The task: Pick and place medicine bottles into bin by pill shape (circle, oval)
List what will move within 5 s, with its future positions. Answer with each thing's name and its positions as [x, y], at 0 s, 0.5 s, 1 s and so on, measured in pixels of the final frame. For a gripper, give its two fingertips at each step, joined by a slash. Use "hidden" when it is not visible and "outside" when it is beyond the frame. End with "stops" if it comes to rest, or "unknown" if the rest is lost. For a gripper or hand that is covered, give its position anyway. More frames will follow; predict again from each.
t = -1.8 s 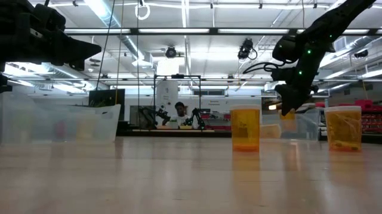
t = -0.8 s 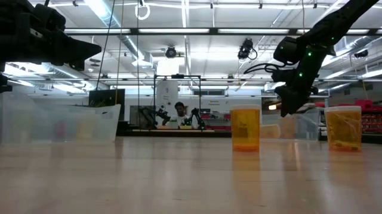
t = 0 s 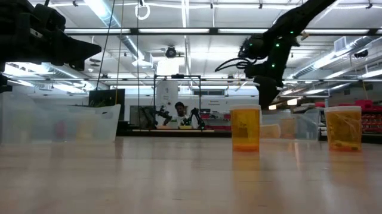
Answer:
orange pill bottle with white cap: [269, 131] [269, 131] [269, 131] [269, 131] [269, 130] [268, 123] [260, 101] [244, 94] [234, 90] [225, 87] [217, 83]
robot's left gripper: [101, 51]/[99, 50] [101, 51]/[99, 50] [100, 51]/[100, 50] [101, 51]/[100, 50] [101, 51]/[99, 50] [101, 51]/[99, 50] [100, 51]/[100, 50] [101, 43]/[100, 42] [100, 31]/[99, 29] [104, 37]/[104, 36] [117, 48]/[117, 47]
robot's right gripper: [262, 108]/[266, 107] [270, 119]/[266, 117] [274, 125]/[269, 121] [280, 134]/[274, 129] [280, 135]/[274, 129] [276, 125]/[273, 121] [272, 102]/[272, 99] [253, 95]/[250, 94] [246, 93]/[244, 93] [235, 90]/[233, 90] [225, 85]/[223, 85]

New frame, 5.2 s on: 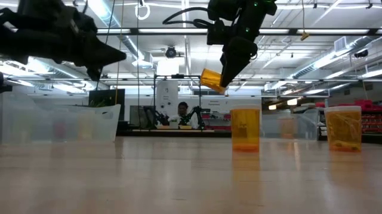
orange pill bottle with white cap: [214, 81] [210, 78] [199, 59] [204, 58] [204, 59] [204, 59] [204, 59] [205, 60] [204, 58] [205, 44] [205, 18]
robot's left gripper: [126, 56]/[126, 55] [157, 66]/[157, 62] [180, 70]/[181, 62] [194, 68]/[195, 59] [198, 60]/[199, 49] [198, 61]/[200, 52] [198, 60]/[199, 54] [197, 62]/[199, 56] [197, 62]/[199, 56] [200, 50]/[202, 43] [199, 15]/[201, 5]
robot's right gripper: [225, 85]/[223, 85] [222, 81]/[220, 84] [211, 63]/[209, 68] [215, 62]/[212, 68] [215, 64]/[212, 68] [214, 63]/[211, 68] [214, 63]/[211, 68] [213, 62]/[209, 67] [218, 42]/[214, 48] [232, 35]/[228, 37] outside

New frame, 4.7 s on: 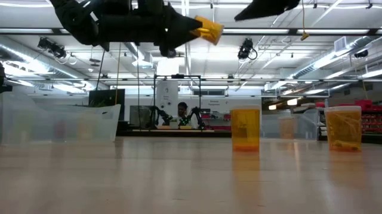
orange pill bottle with white cap: [207, 30] [204, 9] [204, 0] [204, 0] [204, 0] hidden hidden [204, 0] [204, 0] [204, 1] [208, 11]
robot's left gripper: [201, 35]/[203, 27] [198, 11]/outside [200, 3]/outside [199, 1]/outside outside outside outside outside outside [200, 6]/outside [202, 38]/[204, 23]
robot's right gripper: [240, 18]/[236, 19] outside [230, 5]/outside outside outside outside outside outside outside outside [212, 10]/outside

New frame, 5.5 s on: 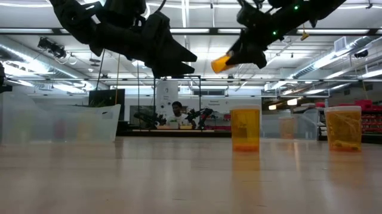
orange pill bottle with white cap: [224, 63] [259, 85] [262, 101] [265, 117] [267, 127] stops
robot's left gripper: [195, 71]/[197, 60] [194, 71]/[197, 60] [194, 72]/[197, 61] [194, 72]/[197, 62] [193, 74]/[197, 63] [193, 74]/[197, 63] [188, 85]/[191, 76] [178, 100]/[179, 93] [170, 92]/[169, 86] [163, 96]/[163, 91] [163, 96]/[163, 91]
robot's right gripper: [227, 61]/[227, 52] [257, 79]/[261, 76] [266, 103]/[269, 100] [266, 115]/[269, 113] [264, 122]/[267, 121] [263, 120]/[266, 119] [260, 110]/[263, 109] [252, 94]/[247, 97] [252, 87]/[233, 92] [260, 101]/[233, 101] [262, 118]/[235, 115]

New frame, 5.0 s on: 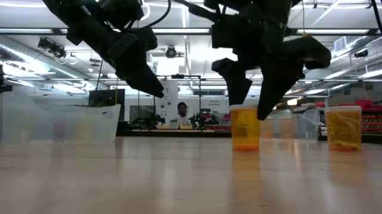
orange pill bottle with white cap: [245, 128] [248, 117] [250, 105] [259, 89] [279, 104] [286, 122] [288, 127] stops
robot's right gripper: [262, 118]/[235, 115] [256, 122]/[234, 119] [260, 107]/[243, 104] [261, 79]/[255, 80] [280, 101]/[280, 100] [285, 116]/[286, 115] [285, 116]/[286, 115] [277, 95]/[275, 100] [324, 104]/[307, 108] [366, 101]/[341, 104] [379, 130]/[352, 130]

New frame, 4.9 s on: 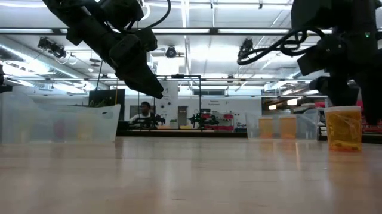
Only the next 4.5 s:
orange pill bottle with white cap: [344, 128] [320, 118] [297, 107] [273, 96] [273, 101] [272, 111] [269, 122] [269, 127] stops
robot's left gripper: [162, 97]/[163, 92] [162, 98]/[163, 92] [162, 97]/[163, 91] [162, 97]/[163, 91] [162, 97]/[163, 91] [162, 97]/[163, 91] [162, 97]/[163, 91] [162, 97]/[163, 91] [167, 79]/[166, 73] [163, 76]/[161, 70]
robot's right gripper: [379, 125]/[352, 126] [366, 125]/[336, 127] [347, 125]/[325, 126] [279, 93]/[273, 89] [275, 99]/[275, 96] [269, 105]/[270, 104] [267, 121]/[268, 119] [270, 120]/[271, 119] [263, 80]/[266, 82] [273, 36]/[272, 45]

